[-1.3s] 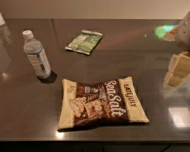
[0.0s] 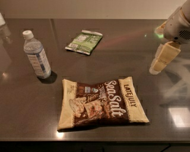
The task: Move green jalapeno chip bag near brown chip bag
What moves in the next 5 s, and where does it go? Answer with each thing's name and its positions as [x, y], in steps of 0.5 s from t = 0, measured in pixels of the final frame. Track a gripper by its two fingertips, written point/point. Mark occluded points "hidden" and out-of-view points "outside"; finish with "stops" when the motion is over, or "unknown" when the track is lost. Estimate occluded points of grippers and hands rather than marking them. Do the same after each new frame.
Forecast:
robot gripper: [153, 72]/[156, 31] [140, 68]/[145, 32] [126, 64]/[132, 32] [112, 61]/[120, 33] [103, 58]/[111, 33] [95, 56]/[104, 33] [89, 56]/[98, 33] [84, 56]/[93, 34] [81, 57]/[89, 35] [81, 56]/[87, 38] [82, 53]/[86, 42]

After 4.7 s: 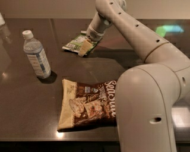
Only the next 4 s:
green jalapeno chip bag: [82, 43] [82, 43] [85, 43] [89, 42] [93, 42] [98, 49] [102, 58] [103, 64] [103, 75]
robot gripper: [80, 55]/[87, 39] [82, 52]/[86, 43] [86, 51]/[88, 45] [92, 50]/[93, 45] [97, 50]/[98, 45] [104, 57]/[104, 51] [110, 66]/[110, 60] [112, 73]/[112, 66] [114, 79]/[113, 66]

